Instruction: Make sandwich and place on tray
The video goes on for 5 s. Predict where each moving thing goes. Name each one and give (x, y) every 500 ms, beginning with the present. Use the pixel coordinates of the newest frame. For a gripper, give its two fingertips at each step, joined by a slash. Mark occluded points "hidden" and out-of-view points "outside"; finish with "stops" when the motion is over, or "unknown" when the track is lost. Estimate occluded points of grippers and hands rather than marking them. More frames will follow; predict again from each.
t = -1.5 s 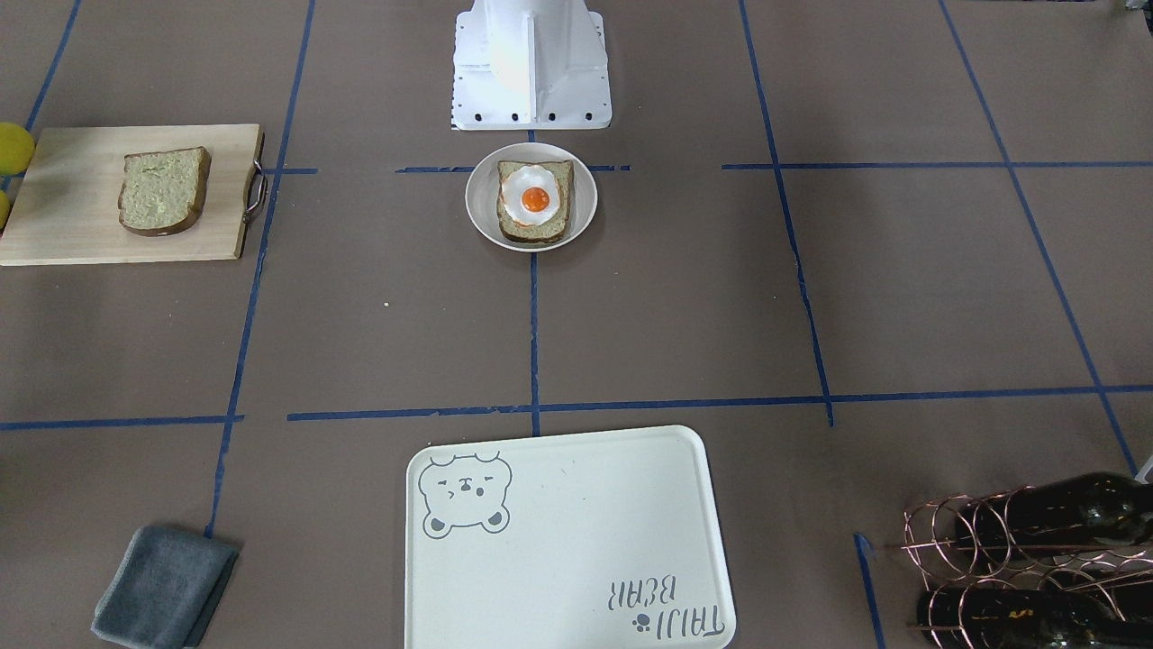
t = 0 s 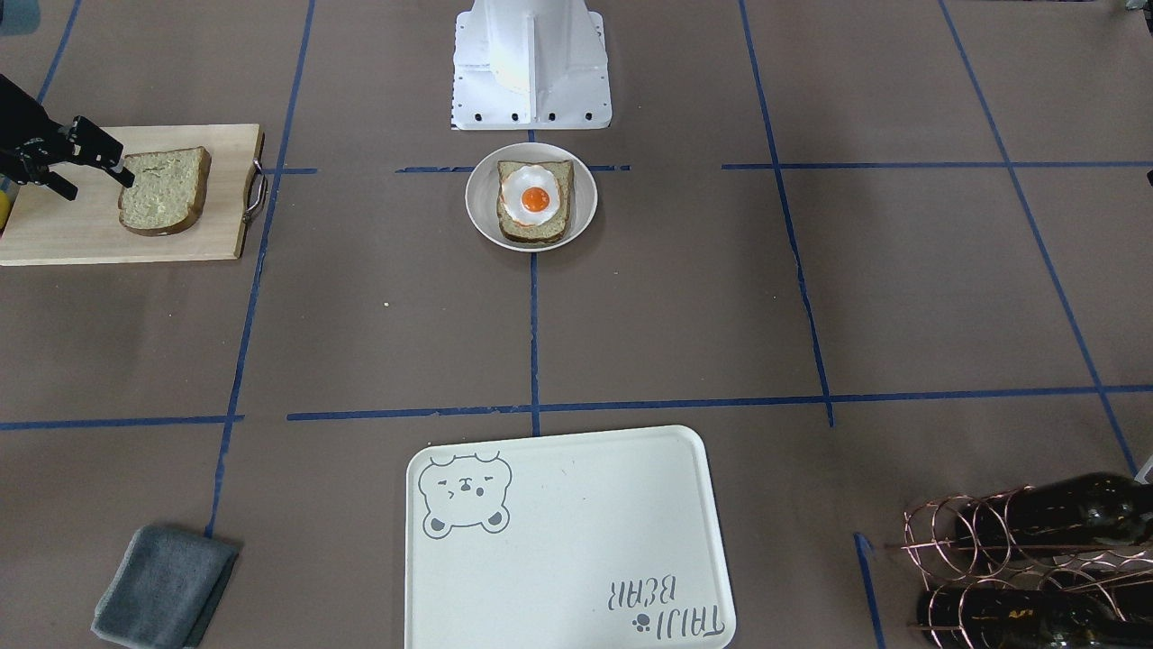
plain bread slice: (164, 189) (164, 189) (164, 189) (174, 187) (192, 184) (215, 180) (368, 169) (487, 166) (528, 180) stops
robot's right gripper: (131, 184)/(78, 196) (149, 188)/(102, 197) (145, 193)/(112, 200) (137, 197)/(132, 199) (141, 194)/(136, 195) (178, 181)/(175, 182) (328, 175)/(326, 177) (469, 170)/(466, 172) (504, 185)/(501, 186) stops

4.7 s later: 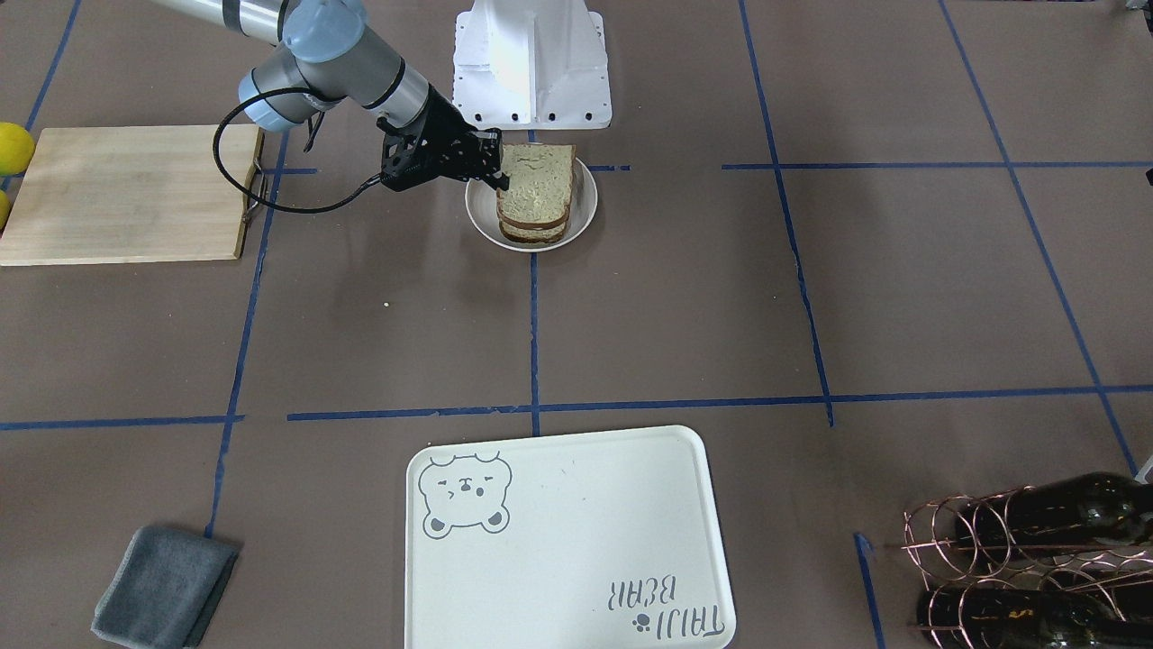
robot's left gripper: outside outside outside outside/(1110, 190) (972, 224)/(924, 194) (736, 216)/(696, 200) (638, 202)/(600, 196) (614, 199)/(591, 196) (606, 196)/(586, 194) (600, 191)/(581, 189) (593, 190)/(580, 189)
robot's right gripper: (504, 187)/(501, 188) (501, 185)/(498, 186) (502, 186)/(492, 189) (501, 173)/(459, 188) (361, 195)/(318, 203) (261, 218)/(220, 222) (249, 225)/(206, 231) stops

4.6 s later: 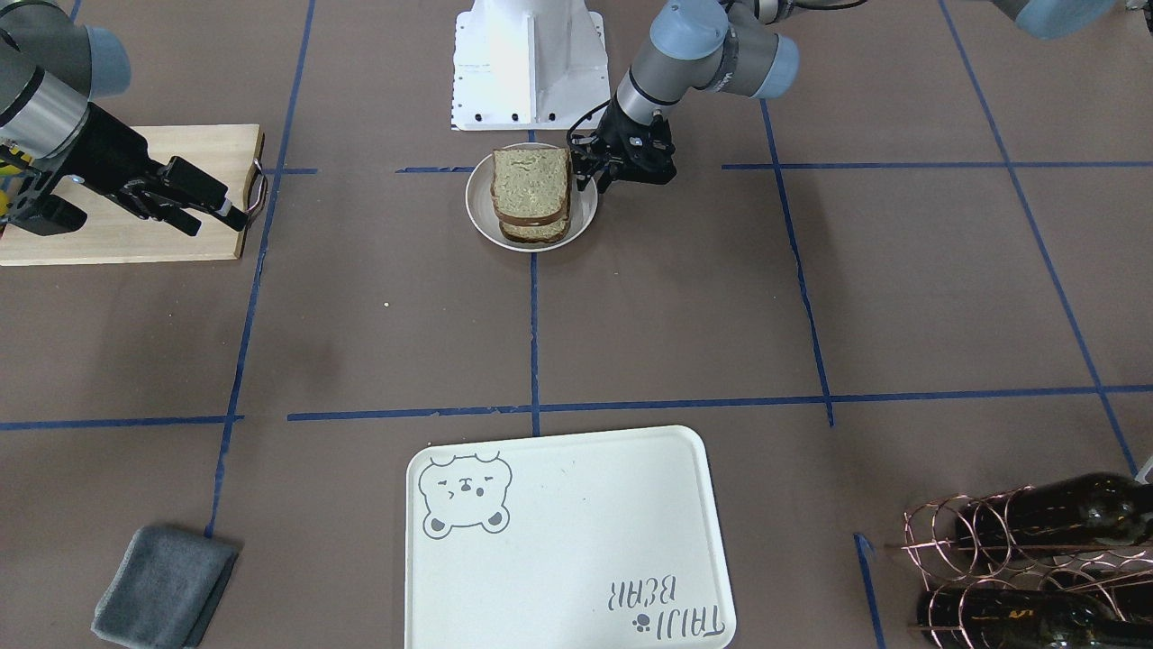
plain bread slice: (530, 186) (521, 181) (512, 176) (484, 206) (483, 331) (496, 458) (512, 495) (527, 532) stops
round white plate: (531, 197) (523, 192) (515, 188) (489, 218) (489, 341) (504, 463) (519, 500) (534, 536) stops
bread slice with egg: (535, 202) (527, 197) (519, 192) (494, 222) (492, 341) (504, 461) (519, 497) (534, 532) stops
robot's left gripper: (599, 191)/(581, 188) (592, 190)/(580, 189) (577, 182)/(575, 182) (549, 183)/(547, 183) (513, 283)/(512, 284) (531, 408)/(529, 410) (547, 456)/(546, 458) (555, 462)/(554, 465) (587, 423)/(572, 444) (677, 343)/(658, 353) (857, 290)/(832, 291)
robot's right gripper: (245, 225)/(202, 230) (242, 225)/(199, 229) (241, 225)/(199, 229) (238, 224)/(196, 228) (233, 221)/(190, 224) (230, 217)/(188, 221) (231, 215)/(189, 219) (230, 216)/(188, 220) (230, 220)/(188, 223) (181, 231)/(141, 232) (55, 265)/(14, 271)

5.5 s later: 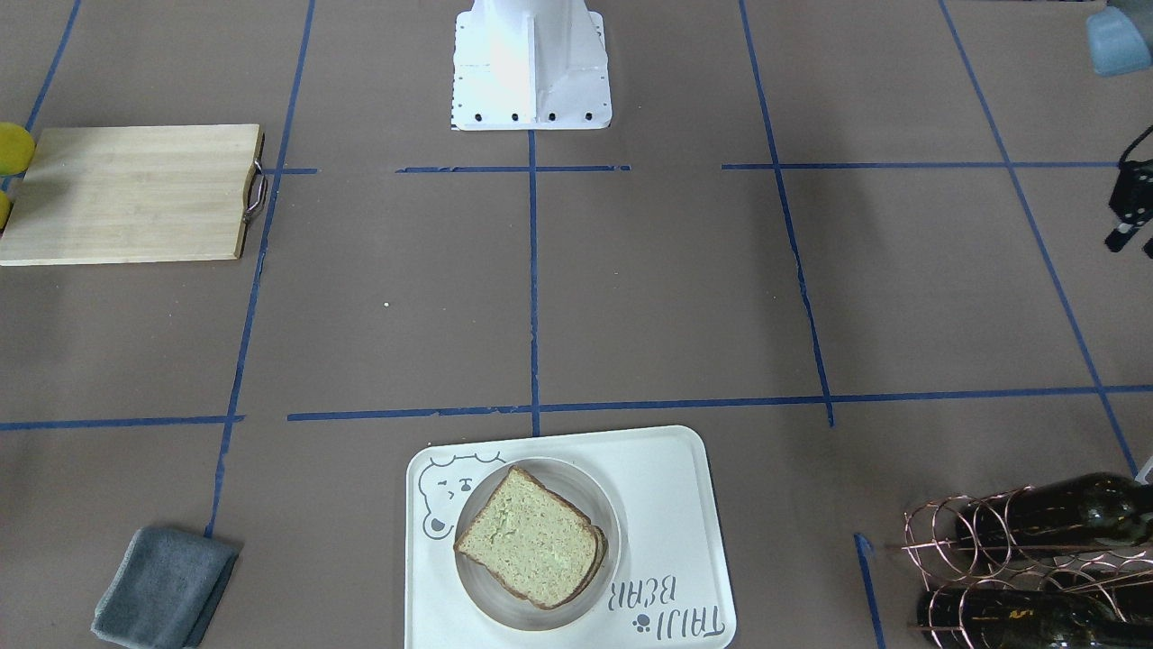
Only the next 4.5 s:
robot's left gripper: (1140, 261)/(1104, 254) outside outside outside outside outside outside outside outside outside

